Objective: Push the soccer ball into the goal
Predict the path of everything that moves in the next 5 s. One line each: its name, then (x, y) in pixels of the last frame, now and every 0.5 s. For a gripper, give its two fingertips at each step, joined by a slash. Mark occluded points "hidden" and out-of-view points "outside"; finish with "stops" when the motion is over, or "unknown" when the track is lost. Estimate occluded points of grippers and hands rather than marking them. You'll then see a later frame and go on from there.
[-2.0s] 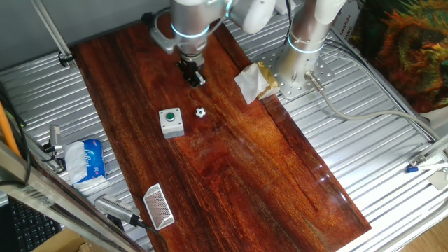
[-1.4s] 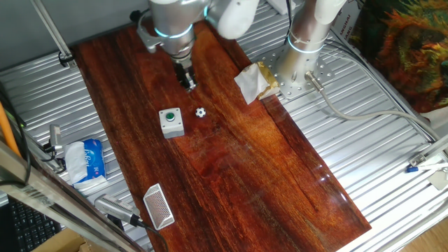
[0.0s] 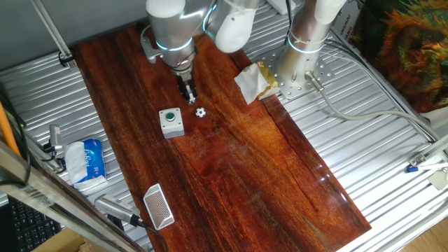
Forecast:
small black and white soccer ball: (200, 113) (201, 113) (202, 110) (201, 107) (201, 108) (203, 112) (204, 117) (205, 122) (201, 126) (196, 126) (190, 123)
gripper: (190, 104)/(190, 104) (193, 113)/(193, 113) (194, 117)/(194, 117) (193, 105)/(193, 105) (193, 94)/(193, 94) (196, 98)/(196, 98) (196, 106)/(196, 106) (196, 113)/(196, 113) (195, 117)/(195, 117) (197, 112)/(197, 112) (199, 112)/(199, 112)

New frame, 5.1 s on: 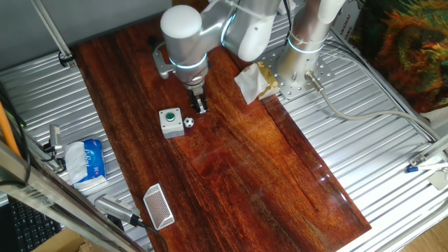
gray box with green button: (171, 122) (171, 122) (171, 122) (171, 122) (171, 122) (171, 122) (167, 126) (165, 128) stops
gripper: (199, 113)/(199, 113) (198, 104)/(198, 104) (196, 92)/(196, 92) (188, 100)/(188, 100) (185, 103)/(185, 103) (184, 109)/(184, 109) (182, 119)/(182, 119) (182, 128)/(182, 128) (184, 134)/(184, 134) (184, 136)/(184, 136) (186, 137)/(186, 137)

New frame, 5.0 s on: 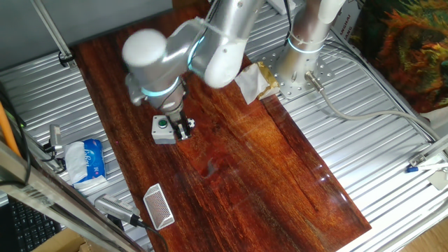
gripper: (186, 137)/(186, 137) (189, 135)/(189, 135) (191, 134)/(191, 134) (193, 130)/(193, 130) (195, 127)/(195, 127) (195, 123)/(195, 123) (192, 100)/(192, 100) (188, 92)/(188, 92) (182, 98)/(182, 98) (179, 103)/(179, 103) (178, 106)/(178, 106)

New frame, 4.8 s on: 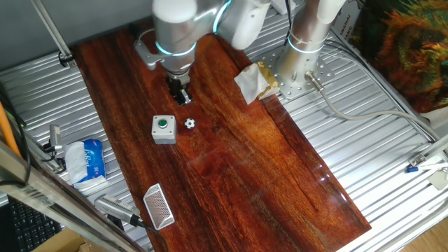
gripper: (179, 104)/(179, 104) (178, 106)/(178, 106) (178, 106)/(178, 106) (178, 106)/(178, 106) (179, 106)/(179, 106) (179, 105)/(179, 105) (177, 106)/(177, 106) (173, 110)/(173, 110) (172, 114)/(172, 114) (175, 123)/(175, 123) (181, 125)/(181, 125)

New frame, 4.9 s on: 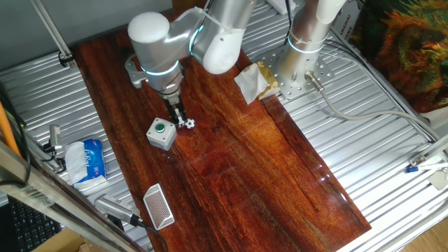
gripper: (180, 126)/(180, 126) (181, 126)/(181, 126) (181, 122)/(181, 122) (180, 115)/(180, 115) (180, 116)/(180, 116) (183, 113)/(183, 113) (186, 116)/(186, 116) (186, 120)/(186, 120) (182, 128)/(182, 128) stops

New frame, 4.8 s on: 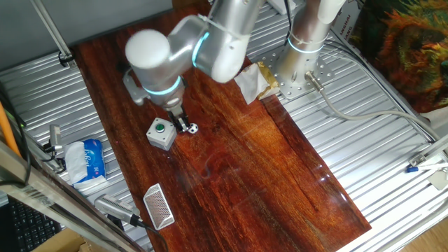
small black and white soccer ball: (193, 128) (192, 127) (192, 127) (192, 127) (192, 127) (195, 125) (201, 123) (203, 122) (202, 121) (201, 120) (197, 121)
gripper: (182, 128)/(182, 128) (182, 127)/(182, 127) (182, 127)/(182, 127) (182, 127)/(182, 127) (182, 127)/(182, 127) (183, 127)/(183, 127) (186, 126)/(186, 126) (194, 124)/(194, 124) (195, 124)/(195, 124) (197, 121)/(197, 121) (198, 119)/(198, 119)

